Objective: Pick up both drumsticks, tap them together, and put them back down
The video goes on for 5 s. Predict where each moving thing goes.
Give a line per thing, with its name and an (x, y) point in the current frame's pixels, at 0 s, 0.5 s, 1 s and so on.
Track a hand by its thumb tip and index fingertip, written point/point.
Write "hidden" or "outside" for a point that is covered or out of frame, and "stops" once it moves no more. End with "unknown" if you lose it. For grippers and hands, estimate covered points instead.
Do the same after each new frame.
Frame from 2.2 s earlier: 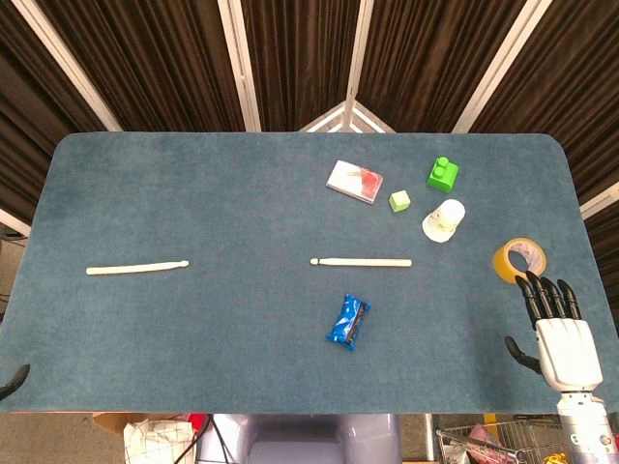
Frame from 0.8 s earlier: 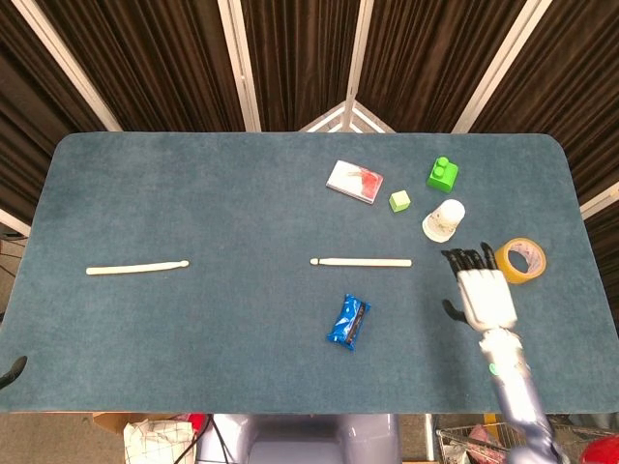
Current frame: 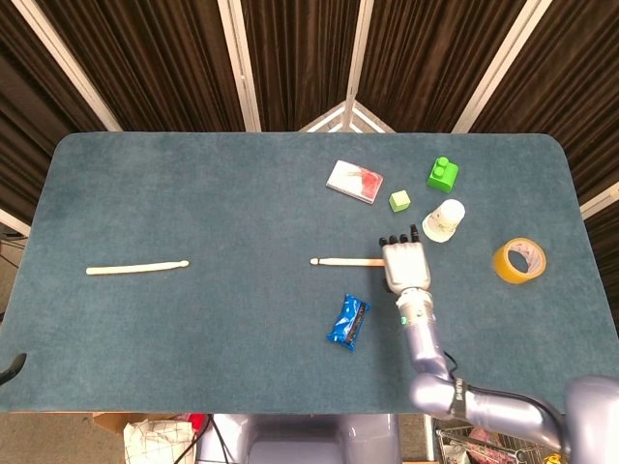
wooden drumstick with dark neck mark: (361, 262) (361, 262) (361, 262) (361, 262) (361, 262) (360, 263) (359, 263) (354, 260) (344, 256) (375, 237) (401, 234)
left robot hand: (23, 355)/(0, 294) (23, 355)/(0, 294) (28, 355)/(0, 293) (31, 354)/(1, 292) (31, 353)/(1, 291) (32, 353)/(3, 290) (32, 353)/(4, 290) (30, 348)/(4, 285) (22, 334)/(0, 272) (33, 318)/(23, 254) (49, 293)/(45, 242)
right robot hand: (385, 280)/(382, 241) (379, 272)/(375, 241) (381, 270)/(378, 243) (379, 269)/(375, 249) (376, 269)/(373, 255) (375, 270)/(372, 258) (372, 270)/(369, 259) (367, 269)/(365, 257) (357, 265)/(356, 252) (388, 251)/(392, 235) (409, 246)/(413, 231)

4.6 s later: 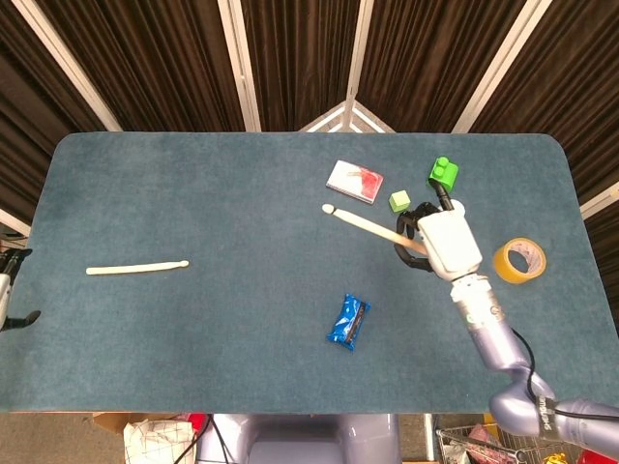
wooden drumstick with dark neck mark: (385, 233) (407, 234) (424, 229) (439, 223) (442, 219) (447, 218) (452, 218) (454, 217) (455, 216) (455, 215) (459, 207)
left robot hand: (39, 313)/(30, 251) (53, 286)/(50, 239) (87, 285)/(86, 246) (116, 283)/(116, 253) (123, 284)/(123, 262) (126, 284)/(126, 266) (125, 286)/(127, 270) (123, 287)/(126, 271) (120, 284)/(123, 270) (118, 280)/(121, 266) (133, 263)/(133, 251)
right robot hand: (397, 246)/(400, 232) (413, 246)/(418, 230) (427, 240)/(432, 223) (439, 234)/(445, 217) (443, 230)/(449, 214) (448, 229)/(454, 214) (452, 228)/(458, 212) (454, 227)/(461, 212) (455, 227)/(462, 211) (456, 225)/(463, 209) (460, 220)/(467, 203)

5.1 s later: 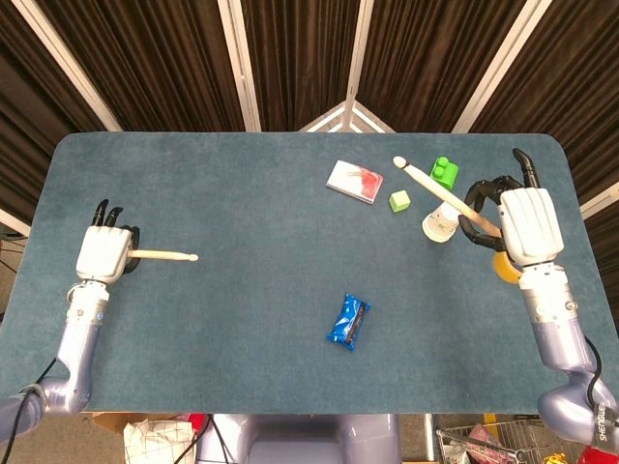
plain wooden drumstick: (141, 253) (147, 243) (190, 243) (221, 240) (236, 230) (258, 227) (266, 230) (272, 234) (268, 233) (274, 234) (266, 234)
wooden drumstick with dark neck mark: (460, 205) (443, 195) (378, 199) (347, 203) (339, 205) (331, 211) (328, 219) (326, 225) (330, 221) (322, 224) (336, 219)
left robot hand: (136, 259)/(135, 247) (161, 248)/(153, 238) (205, 247)/(197, 237) (233, 245)/(224, 236) (246, 233)/(235, 225) (265, 232)/(254, 223) (277, 234)/(266, 223) (284, 237)/(274, 227) (280, 235)/(269, 227) (286, 237)/(276, 229) (277, 238)/(267, 229)
right robot hand: (461, 218)/(468, 202) (447, 208)/(453, 193) (385, 212)/(390, 197) (355, 215)/(358, 201) (347, 216)/(350, 202) (340, 222)/(343, 207) (338, 229)/(340, 215) (336, 235)/(338, 220) (339, 231)/(341, 217) (332, 235)/(334, 218) (345, 231)/(347, 215)

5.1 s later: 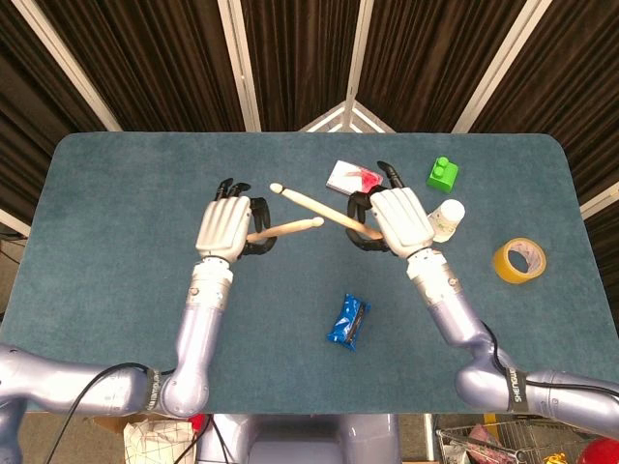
plain wooden drumstick: (263, 234) (182, 246) (132, 257) (150, 264) (159, 255) (161, 245) stops
wooden drumstick with dark neck mark: (339, 218) (410, 215) (418, 239) (420, 242) (421, 243) (402, 251) (376, 263) (371, 268) (380, 265) (384, 253) (382, 267)
left robot hand: (274, 238)/(264, 229) (187, 251)/(182, 242) (131, 262)/(128, 252) (141, 270)/(139, 258) (146, 263)/(146, 240) (133, 251)/(130, 207) (102, 243)/(94, 192) (84, 243)/(75, 192) (86, 246)/(77, 196) (85, 246)/(76, 194) (96, 310)/(88, 243)
right robot hand: (348, 229)/(351, 215) (418, 227)/(423, 213) (425, 250)/(427, 236) (427, 253)/(431, 239) (428, 253)/(431, 239) (412, 260)/(412, 244) (389, 270)/(383, 251) (382, 274)/(374, 257) (392, 272)/(384, 251) (402, 265)/(393, 233) (414, 282)/(414, 220)

